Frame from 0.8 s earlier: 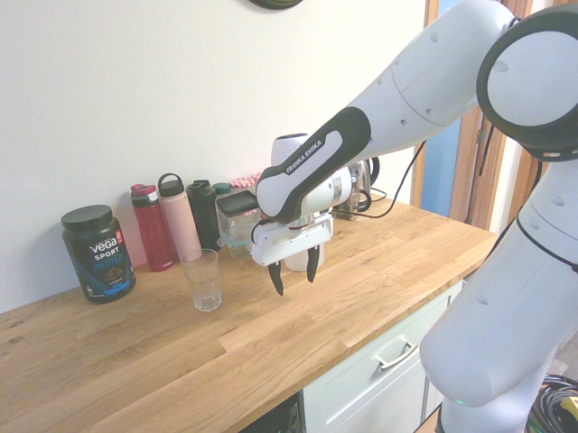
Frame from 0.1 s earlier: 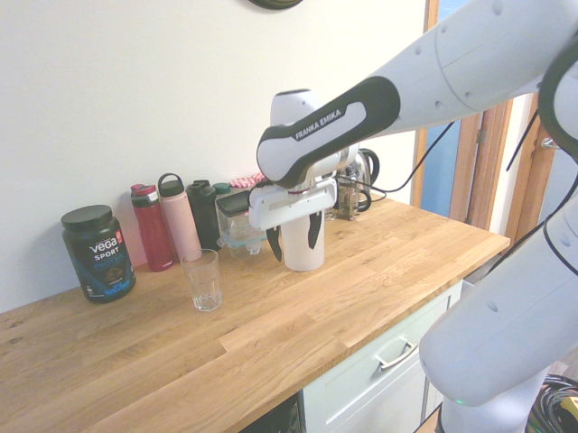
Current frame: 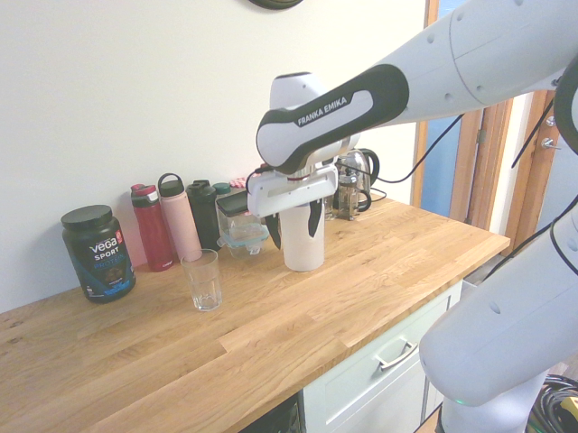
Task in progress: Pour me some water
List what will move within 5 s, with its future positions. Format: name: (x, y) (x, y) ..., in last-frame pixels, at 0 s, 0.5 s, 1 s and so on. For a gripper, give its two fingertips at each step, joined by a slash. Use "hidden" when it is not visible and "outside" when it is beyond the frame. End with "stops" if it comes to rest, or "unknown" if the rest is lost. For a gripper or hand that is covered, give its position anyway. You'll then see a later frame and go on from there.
plastic pitcher with blue lid: (302, 224) (302, 224) (302, 224) (302, 224) (302, 224) (301, 224) (298, 223) (294, 217) (280, 211) (264, 210) (258, 226)
robot gripper: (279, 249)/(312, 237) (288, 201)/(320, 192) (297, 206)/(328, 197) (300, 211)/(329, 202) (299, 217)/(326, 206) (303, 217)/(321, 207) (305, 217)/(318, 207) (302, 211)/(315, 201) (292, 199)/(302, 190) (280, 190)/(288, 184) (275, 199)/(280, 195)

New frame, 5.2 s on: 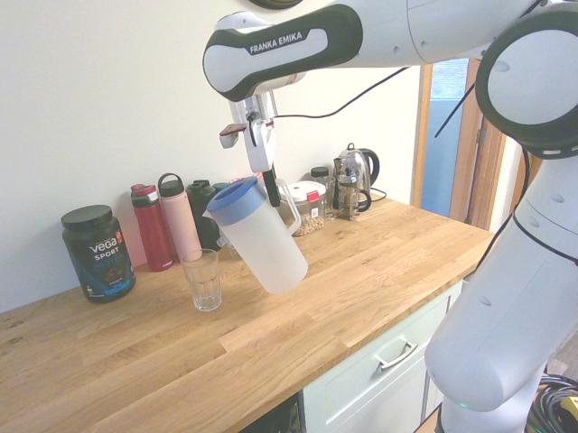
plastic pitcher with blue lid: (258, 235) (261, 241) (263, 246) (260, 244) (259, 242) (257, 241) (250, 235) (255, 227) (277, 225) (290, 223) (297, 228)
robot gripper: (275, 207)/(278, 202) (274, 213)/(276, 209) (272, 219)/(274, 215) (265, 220)/(268, 215) (264, 218)/(266, 214) (262, 217)/(265, 213) (261, 211)/(265, 206) (273, 203)/(278, 198) (297, 207)/(303, 202) (312, 208)/(318, 203) (320, 216)/(326, 211)

